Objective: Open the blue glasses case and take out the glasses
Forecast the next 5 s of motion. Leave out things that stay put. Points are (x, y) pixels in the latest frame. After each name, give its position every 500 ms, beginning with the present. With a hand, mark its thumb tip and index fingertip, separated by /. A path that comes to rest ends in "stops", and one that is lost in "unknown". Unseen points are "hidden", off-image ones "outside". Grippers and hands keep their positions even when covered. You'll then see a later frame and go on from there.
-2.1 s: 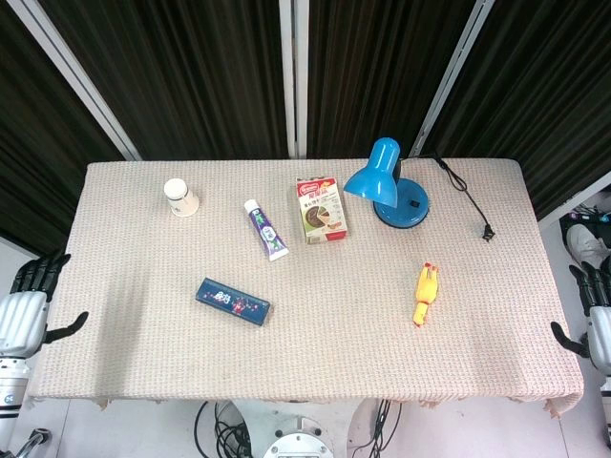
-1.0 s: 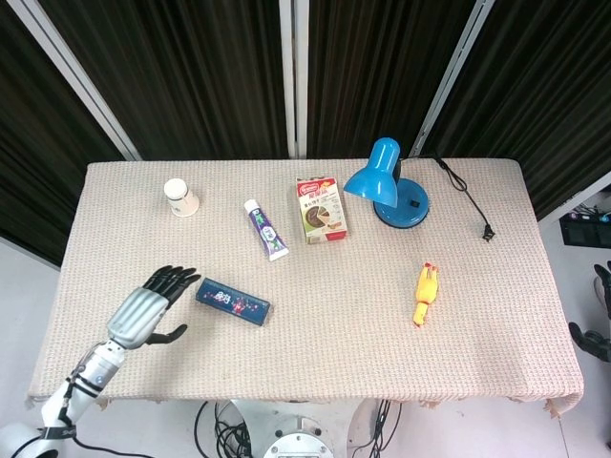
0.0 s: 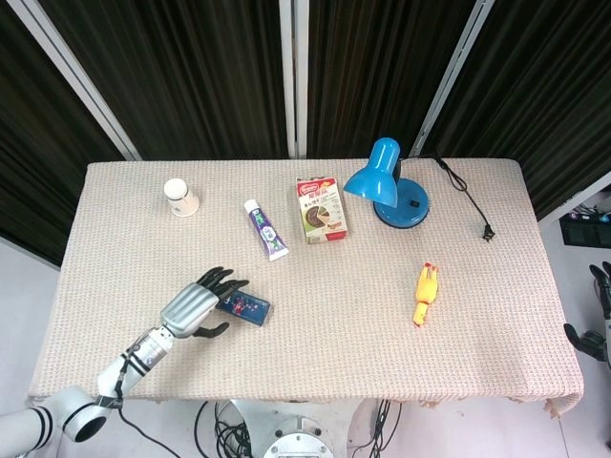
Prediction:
blue glasses case: (233, 302) (233, 302) (233, 303) (232, 303) (233, 303) (235, 304) (238, 306) (240, 306) (241, 305) (244, 298) (245, 297)
left robot hand: (228, 324)/(249, 281) (231, 321)/(251, 282) (232, 319)/(252, 281) (233, 317)/(253, 281) (235, 316)/(254, 281) (237, 316)/(255, 285) (240, 316)/(254, 291) (242, 315)/(254, 292) (245, 311)/(257, 287) (247, 299)/(265, 268) (239, 291)/(267, 252)
right robot hand: (565, 324)/(590, 265) (564, 324)/(588, 266) (562, 324)/(586, 266) (560, 325)/(583, 266) (559, 325)/(581, 267) (558, 325)/(580, 267) stops

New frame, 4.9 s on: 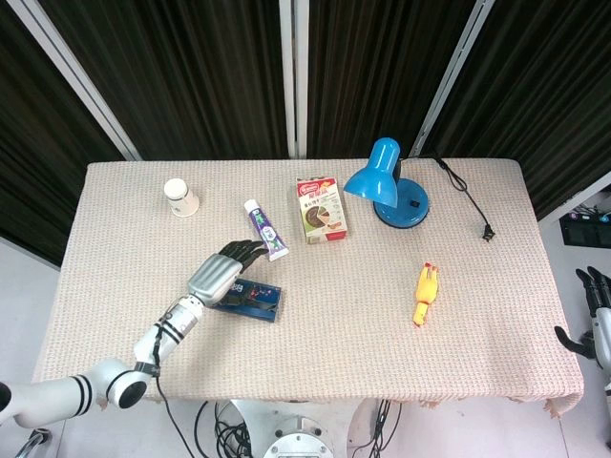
blue glasses case: (244, 298) (245, 296) (246, 287) (246, 287) (235, 291) (231, 303) (231, 303) (231, 303) (231, 303) (221, 300) (212, 297)
wire-rimmed glasses: (246, 302) (246, 302) (246, 302) (246, 302) (239, 305) (240, 314) (240, 314) hidden hidden hidden (225, 301)
left robot hand: (239, 289)/(268, 250) (242, 301)/(260, 258) (216, 308)/(234, 267) (207, 323)/(227, 286) (198, 333)/(218, 296) (204, 348)/(226, 311) (236, 337)/(262, 299) (255, 339)/(284, 307) (259, 336)/(288, 308) (249, 317)/(274, 287) (243, 296)/(264, 266)

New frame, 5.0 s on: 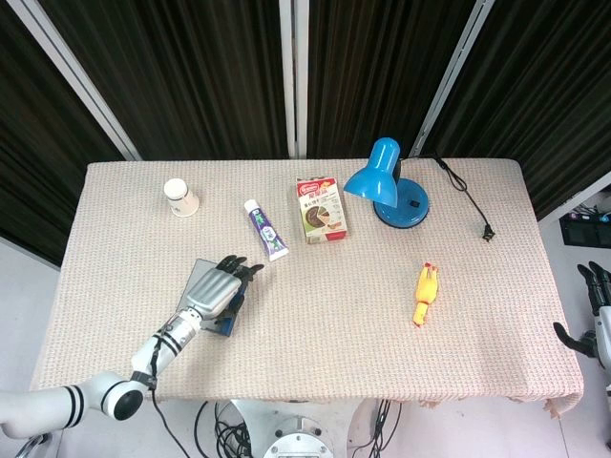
blue glasses case: (212, 297) (205, 299) (197, 304) (193, 312) (195, 322) (198, 329) stops
wire-rimmed glasses: (225, 301) (218, 297) (207, 291) (199, 296) (196, 305) (193, 313) stops
left robot hand: (243, 296)/(264, 266) (227, 283)/(245, 252) (207, 278)/(224, 246) (187, 283)/(204, 253) (177, 294)/(192, 264) (176, 302)/(191, 269) (192, 308)/(201, 259) (205, 309)/(211, 263) (204, 307)/(209, 264) stops
right robot hand: (554, 323)/(578, 265) (552, 323)/(575, 264) (549, 322)/(571, 263) (543, 321)/(563, 263) (543, 321)/(563, 263) (544, 321)/(563, 263) (546, 320)/(568, 262) stops

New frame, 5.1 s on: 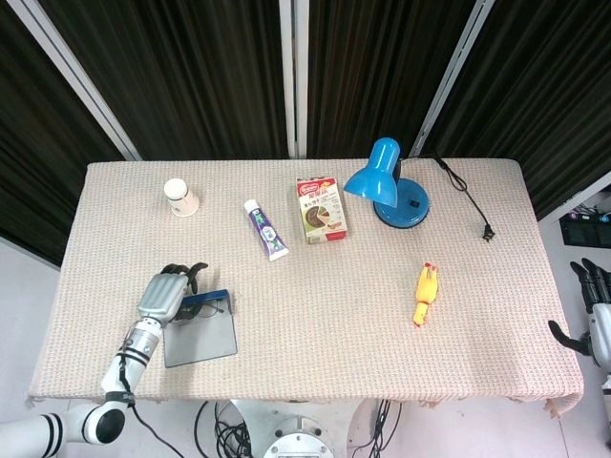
blue glasses case: (198, 328) (211, 323) (211, 313) (212, 306) (214, 300) (215, 301) (212, 298) stops
wire-rimmed glasses: (194, 313) (200, 314) (203, 307) (209, 308) (220, 313) (227, 319) (226, 316) stops
left robot hand: (201, 302)/(208, 265) (204, 301)/(209, 266) (205, 293)/(213, 260) (209, 287)/(222, 257) (215, 283)/(233, 257) (216, 281)/(234, 254) (210, 277)/(222, 239) (208, 284)/(212, 233) (217, 301)/(218, 247) (228, 321)/(230, 273) (231, 324)/(232, 277)
right robot hand: (549, 321)/(571, 262) (549, 322)/(571, 263) (548, 322)/(569, 263) (549, 322)/(570, 263) (550, 322)/(572, 263) (549, 322)/(571, 264) (549, 322)/(570, 264) (550, 321)/(571, 264) (554, 320)/(578, 262) (556, 319)/(582, 261) (558, 320)/(584, 262)

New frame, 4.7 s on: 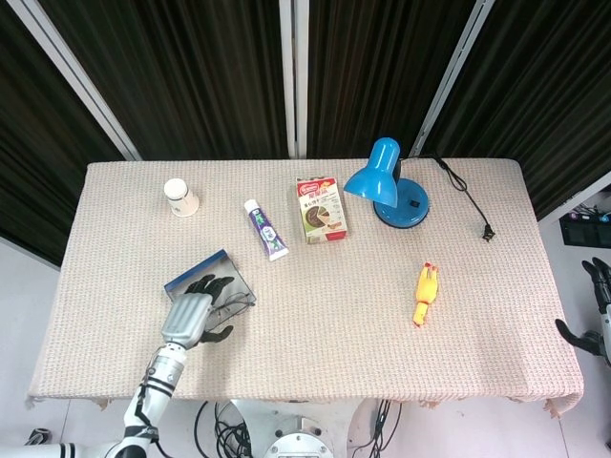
wire-rimmed glasses: (224, 311) (224, 311) (224, 311) (224, 311) (224, 311) (223, 310) (219, 307) (220, 307) (226, 309) (262, 327) (285, 337)
left robot hand: (232, 326)/(234, 279) (231, 323)/(231, 276) (230, 321)/(229, 275) (230, 321)/(230, 275) (231, 318)/(231, 275) (230, 314)/(232, 276) (229, 312)/(230, 281) (231, 312)/(233, 285) (237, 314)/(240, 289) (271, 335)/(277, 311) (290, 343)/(301, 316)
right robot hand: (557, 320)/(582, 261) (559, 321)/(586, 262) (560, 322)/(588, 263) (559, 322)/(586, 265) (558, 323)/(583, 265) (557, 323)/(582, 266) (556, 324)/(581, 267) (556, 324)/(580, 267) (556, 324)/(581, 267) (562, 324)/(588, 266) (569, 325)/(598, 267)

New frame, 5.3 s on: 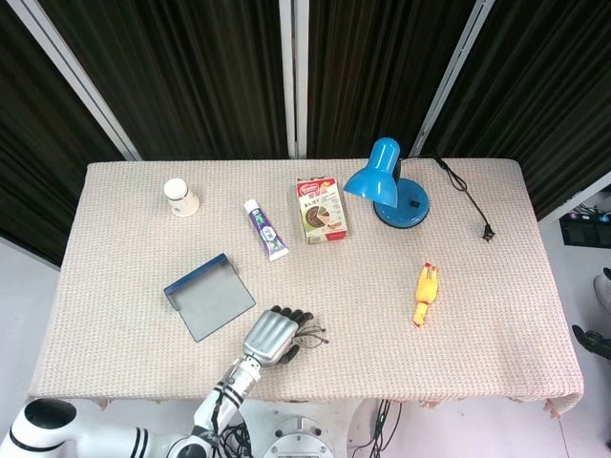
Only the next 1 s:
left robot hand: (298, 345)/(312, 316) (264, 315)/(277, 266) (131, 293)/(123, 231)

